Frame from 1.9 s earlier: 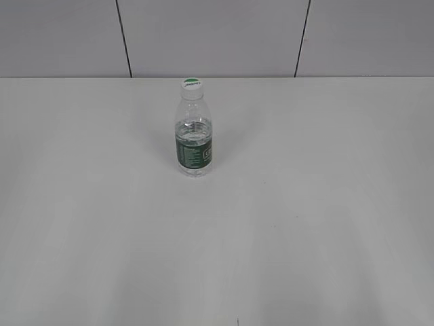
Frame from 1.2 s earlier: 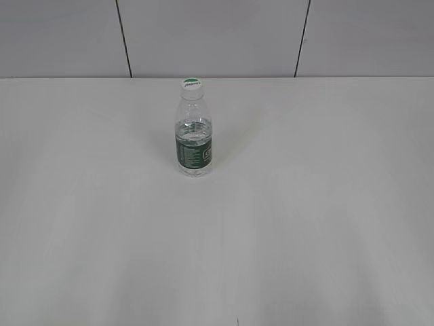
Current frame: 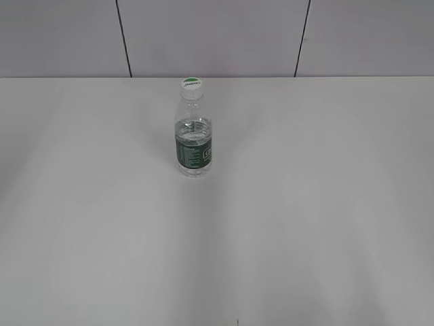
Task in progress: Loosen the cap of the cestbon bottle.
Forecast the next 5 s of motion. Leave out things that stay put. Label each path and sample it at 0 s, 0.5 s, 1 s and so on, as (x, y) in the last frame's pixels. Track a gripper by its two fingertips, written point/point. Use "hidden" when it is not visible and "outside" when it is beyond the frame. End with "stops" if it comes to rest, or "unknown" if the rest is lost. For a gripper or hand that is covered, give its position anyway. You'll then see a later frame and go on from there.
robot's left gripper: outside outside outside/(21, 4) (58, 50)/(84, 56) (88, 118)/(107, 128) (118, 143)/(128, 156) (122, 149)/(135, 169) (135, 132)/(155, 153) (156, 149)/(174, 168) (172, 146)/(189, 165) (186, 132)/(203, 149)

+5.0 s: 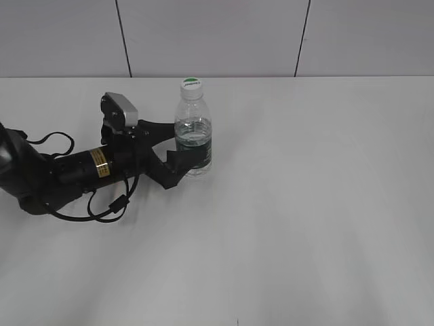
clear water bottle with green label: (194, 133) (194, 133) (194, 133) (193, 132) (192, 130) (197, 144) (200, 147) (198, 156) (203, 165) stops
white and green bottle cap: (192, 87) (192, 87) (192, 87) (190, 85) (187, 83) (194, 97) (200, 99) (199, 109) (203, 119) stops
robot's left gripper: (186, 132)/(203, 149) (201, 128)/(219, 145) (203, 129)/(221, 145) (206, 134)/(219, 145) (207, 133)/(219, 144) (212, 144)/(221, 158) (220, 148)/(226, 167) (216, 158)/(223, 177) (221, 166)/(228, 185) stops

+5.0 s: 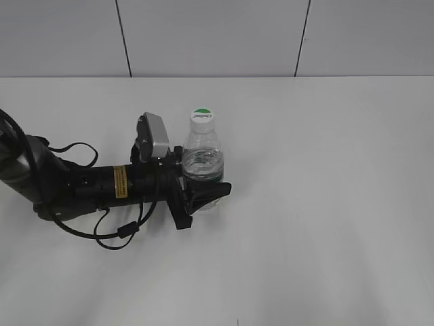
robot's right gripper: outside outside outside outside outside (362, 36)/(401, 29) (274, 53)/(312, 47) (188, 99)/(227, 90) (182, 112)/(220, 102) (183, 119)/(220, 107) (184, 122)/(210, 114)

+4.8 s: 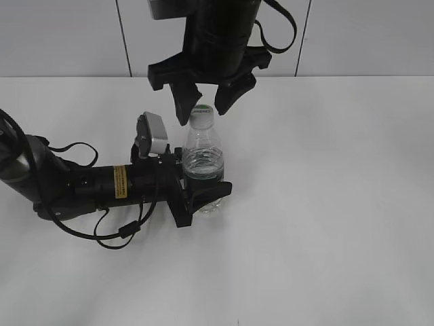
robot's right gripper: (184, 120)/(215, 110) (189, 120)/(208, 114) (192, 123)/(206, 111) (188, 127)/(195, 112) (191, 128)/(192, 112) (198, 130)/(193, 113) (203, 130)/(195, 113) (189, 135)/(192, 99) (187, 99)/(221, 80) (180, 122)/(218, 108) (181, 127)/(218, 112)

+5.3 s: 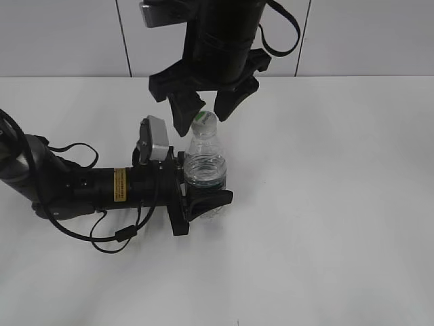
robot's right gripper: (183, 130)/(215, 116) (193, 127)/(210, 118) (197, 130)/(204, 116) (202, 131)/(200, 114) (208, 131)/(200, 114) (213, 128)/(200, 112) (214, 129)/(202, 109) (213, 135)/(206, 103) (199, 112)/(218, 86) (193, 100)/(225, 82) (187, 100)/(224, 89)

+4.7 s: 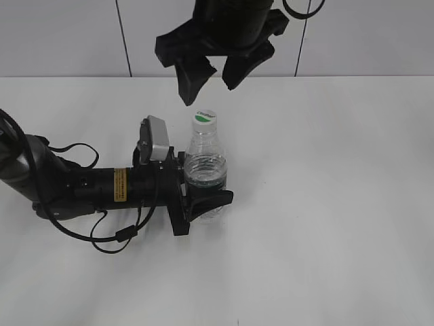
clear water bottle with green label: (205, 169) (205, 169) (205, 169) (205, 169) (205, 169) (205, 169) (205, 169) (205, 171) (205, 170) (203, 164) (201, 159)
white and green bottle cap: (205, 120) (205, 120) (205, 120) (205, 121) (205, 121) (204, 120) (204, 119) (207, 102) (233, 63) (307, 49) (359, 87)
robot's left gripper: (225, 175)/(231, 194) (225, 175)/(231, 194) (225, 176)/(231, 194) (225, 176)/(231, 194) (225, 176)/(231, 194) (225, 176)/(231, 195) (225, 176)/(231, 195) (226, 178)/(231, 197) (225, 175)/(231, 195) (221, 165)/(229, 183) (219, 161)/(227, 178)
robot's right gripper: (190, 99)/(225, 84) (186, 108)/(223, 96) (186, 129)/(221, 116) (195, 126)/(214, 118) (200, 129)/(209, 114) (204, 130)/(202, 112) (208, 129)/(198, 112) (214, 114)/(202, 96) (215, 73)/(216, 53) (313, 27)/(328, 17) (350, 109)/(364, 105)

